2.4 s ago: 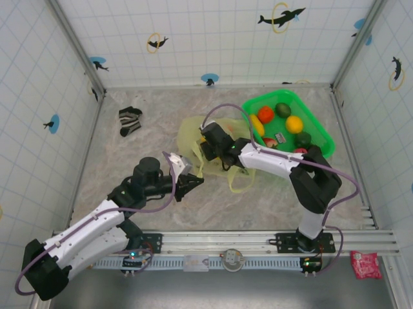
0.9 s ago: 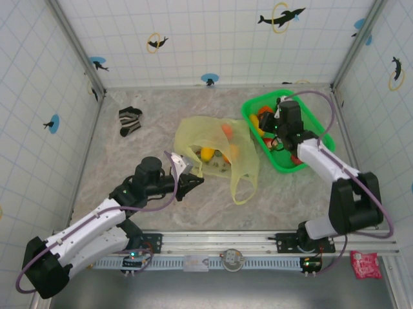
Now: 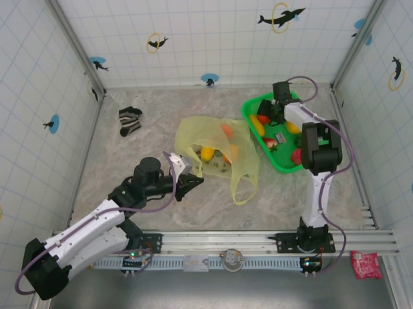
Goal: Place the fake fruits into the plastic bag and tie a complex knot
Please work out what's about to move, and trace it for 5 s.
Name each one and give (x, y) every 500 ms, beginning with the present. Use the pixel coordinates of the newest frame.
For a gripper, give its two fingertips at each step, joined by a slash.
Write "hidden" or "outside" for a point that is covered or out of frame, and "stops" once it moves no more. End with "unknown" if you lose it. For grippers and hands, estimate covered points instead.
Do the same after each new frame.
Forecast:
red-orange tangerine: (264, 117) (266, 112) (268, 107) (267, 105) (253, 115) (225, 150) (217, 146) (208, 142) (202, 142) (198, 145) (198, 145)
robot's right gripper: (260, 110)/(274, 116) (261, 110)/(272, 116) (263, 108)/(274, 114) (267, 98)/(278, 103) (251, 111)/(262, 113) (221, 162)/(230, 156) (216, 168)/(226, 161) (201, 151)/(212, 144) (196, 137)/(209, 132) (192, 141)/(207, 136) (197, 139)/(209, 135)

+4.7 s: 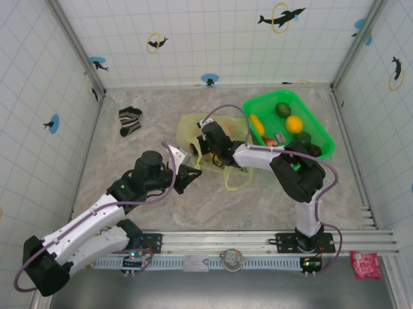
round yellow fruit: (294, 124) (294, 124) (294, 124) (294, 124) hidden (294, 124) (294, 124) (291, 125) (287, 125) (287, 121) (285, 107)
robot's right gripper: (191, 141)/(206, 136) (203, 142)/(213, 140) (210, 147)/(215, 144) (220, 147)/(225, 144) (251, 129)/(257, 129) (279, 122)/(293, 125) (284, 114)/(301, 116) (282, 120)/(299, 122) (281, 124)/(296, 125) (280, 123)/(293, 125) (285, 96)/(299, 99)

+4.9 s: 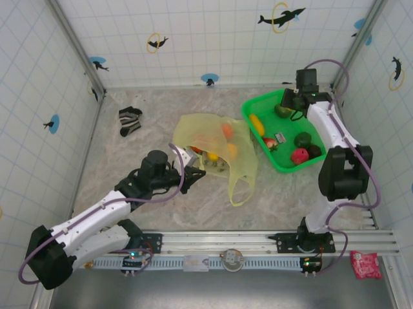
round yellow fruit: (290, 103) (265, 126) (240, 148) (219, 163) (214, 150) (209, 136) (206, 131) (205, 131) (206, 127) (207, 122) (208, 122)
robot's left gripper: (204, 173)/(204, 173) (206, 167)/(206, 167) stops
robot's right gripper: (285, 99)/(298, 102) (257, 112)/(271, 112) (228, 148)/(237, 143) (215, 173)/(223, 166) (207, 163)/(217, 157) (201, 140)/(214, 137) (200, 135)/(215, 132) (199, 130)/(216, 126) (210, 136)/(223, 132) (214, 148)/(223, 144) (251, 129)/(262, 129)

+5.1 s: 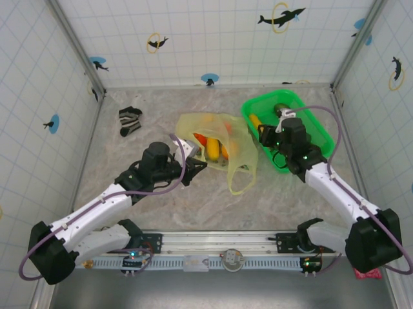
red strawberry: (270, 144) (270, 144) (271, 145) (272, 148) (272, 149) (274, 151) (278, 149) (279, 136) (260, 137) (228, 150) hidden
robot's right gripper: (258, 127)/(271, 128) (270, 129)/(284, 134) (267, 141)/(282, 146) (266, 143)/(279, 148) (266, 144)/(281, 150) (269, 149)/(281, 155) (275, 145)/(286, 151) (277, 137)/(289, 143) (261, 124)/(273, 128) (221, 153)/(231, 149) (208, 150)/(220, 146)

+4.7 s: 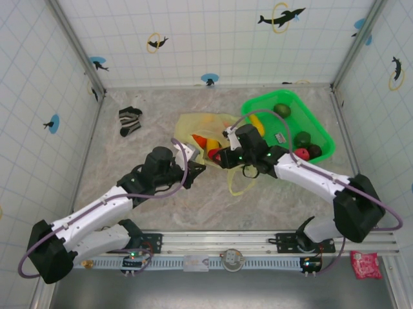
green plastic basket: (288, 131) (288, 131) (288, 131) (288, 131) (288, 131) (288, 130) (287, 130) (277, 110) (273, 102) stops
red strawberry: (216, 155) hidden hidden hidden hidden (206, 131) stops
long yellow fruit: (257, 125) (257, 125) (257, 125) (257, 125) (257, 125) (257, 125) (257, 125) (249, 105) (246, 97) stops
dark green avocado: (282, 110) (282, 110) (282, 110) (282, 110) (282, 110) (282, 110) (282, 110) (275, 92) (270, 85) stops
dark green lime: (303, 140) (303, 140) (303, 140) hidden hidden hidden (302, 139) (289, 117) (283, 106) stops
red pomegranate: (300, 156) hidden (300, 156) (300, 156) (300, 156) (300, 156) (299, 155) (285, 132) (280, 122) stops
dark purple plum: (314, 151) (314, 151) (314, 151) hidden hidden hidden hidden hidden (294, 119) stops
robot's left gripper: (205, 167)/(205, 167) (202, 165)/(202, 165) (198, 160)/(198, 160) (198, 159)/(198, 159) (200, 160)/(200, 160) (201, 159)/(201, 159) (202, 161)/(202, 161) (201, 163)/(201, 163) (200, 162)/(200, 162) (197, 161)/(197, 161) (196, 161)/(196, 161)
robot's right gripper: (213, 157)/(224, 153) (207, 136)/(220, 134) (203, 134)/(219, 131) (212, 134)/(219, 133) (257, 129)/(260, 129) (329, 163)/(329, 164) (298, 171)/(298, 172) (297, 130)/(298, 130) (261, 140)/(268, 138) (238, 195)/(236, 184) (238, 190)/(235, 180)

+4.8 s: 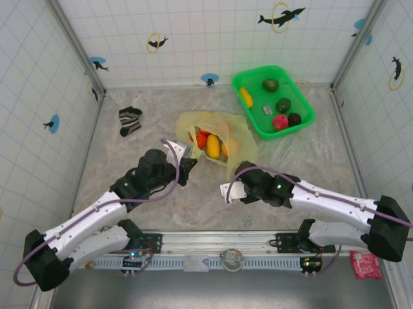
yellow-green plastic bag: (217, 142) (217, 141) (217, 141) (217, 138) (213, 131) (218, 153) (223, 154) stops
red-orange tangerine: (198, 139) (198, 139) (198, 140) (199, 139) (201, 147) (198, 187) (203, 187) stops
round yellow fruit: (206, 120) (206, 120) (206, 120) (205, 121) (200, 136) (200, 172) (206, 172) stops
red strawberry: (206, 131) (206, 131) (206, 131) (207, 131) (212, 139) (218, 175) (224, 168) (228, 164) stops
yellow mango: (213, 146) (213, 146) (213, 146) (213, 146) (216, 152) (220, 184) stops
orange peach: (230, 148) (230, 148) (230, 148) (230, 146) (232, 145) (240, 172) (245, 169) (247, 167) stops
red-orange tomato-like fruit: (224, 127) (224, 127) (224, 127) (224, 128) (226, 142) (233, 182) (235, 181) stops
robot's left gripper: (196, 161)/(196, 161) (196, 161)/(196, 161) (196, 161)/(196, 161) (196, 160)/(196, 160) (189, 112)/(189, 112) (189, 105)/(189, 105) (199, 113)/(199, 113) (202, 118)/(205, 122) (206, 128)/(206, 128) (210, 130)/(210, 130) (214, 131)/(214, 131)
robot's right gripper: (239, 190)/(236, 178) (239, 191)/(236, 181) (243, 194)/(240, 185) (235, 182)/(235, 182) (236, 100)/(237, 100) (253, 91)/(253, 91) (255, 92)/(255, 92) (251, 92)/(252, 92) (247, 98)/(255, 96) (241, 112)/(249, 107) (204, 123)/(212, 117)

